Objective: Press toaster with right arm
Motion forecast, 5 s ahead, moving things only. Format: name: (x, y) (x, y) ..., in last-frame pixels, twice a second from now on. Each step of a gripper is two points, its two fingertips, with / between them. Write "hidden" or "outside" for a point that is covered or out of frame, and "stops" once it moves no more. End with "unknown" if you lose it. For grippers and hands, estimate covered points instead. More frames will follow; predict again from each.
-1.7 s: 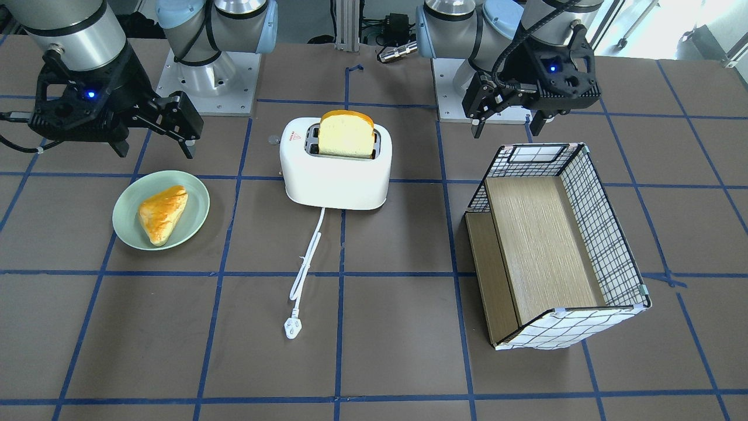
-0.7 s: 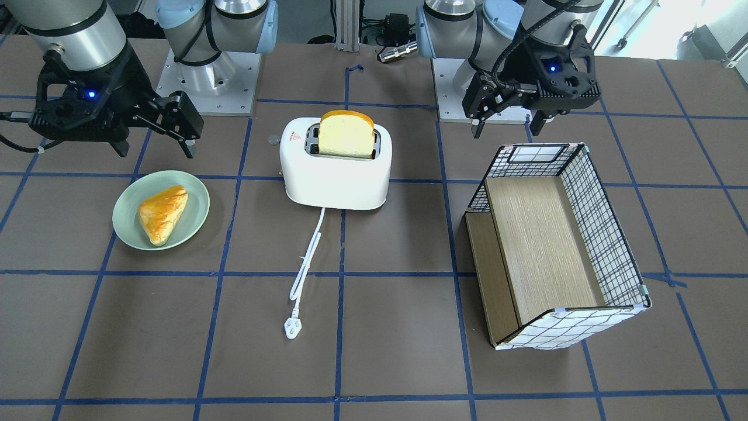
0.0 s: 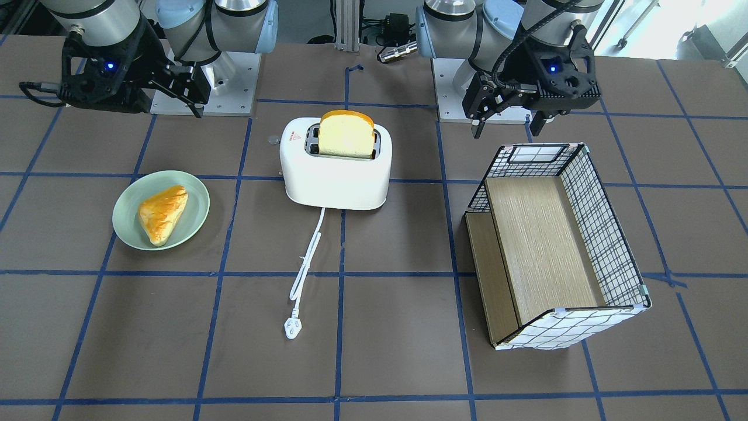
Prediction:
bread slice: (346, 137) (346, 137) (346, 137) (346, 137) (346, 137) (346, 138) (346, 139) (346, 142) (345, 146) (344, 150) (343, 155)
robot's right gripper: (201, 103)/(156, 98) (198, 82)/(196, 82) (221, 96)/(221, 96) (246, 114)/(246, 114) (260, 126)/(260, 126) (267, 133)/(267, 133) (271, 135)/(271, 135) (274, 137)/(274, 137) (274, 144)/(274, 144) (275, 149)/(275, 149) (276, 152)/(276, 152)

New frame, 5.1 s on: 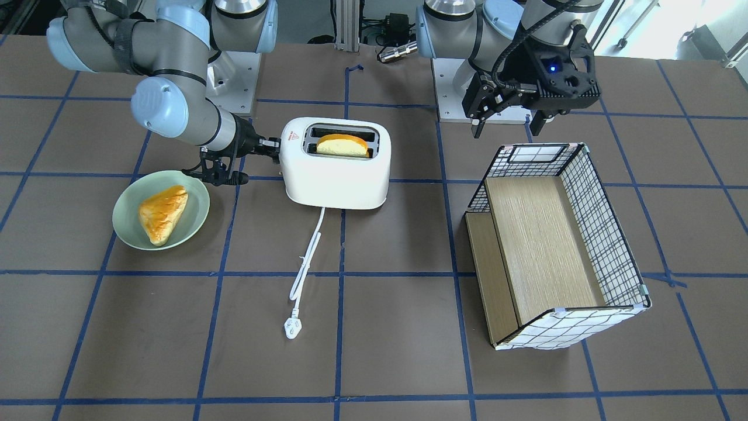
bread slice: (342, 156) (344, 145) (345, 136) stops
robot's right gripper: (276, 153)/(276, 153) (264, 159)/(264, 159) (248, 149)/(246, 149) (217, 143)/(202, 141) (211, 155)/(156, 157) (185, 159)/(121, 161) (175, 165)/(108, 166) (194, 169)/(131, 167) (206, 170)/(145, 171) (200, 170)/(139, 171) (195, 168)/(135, 168)

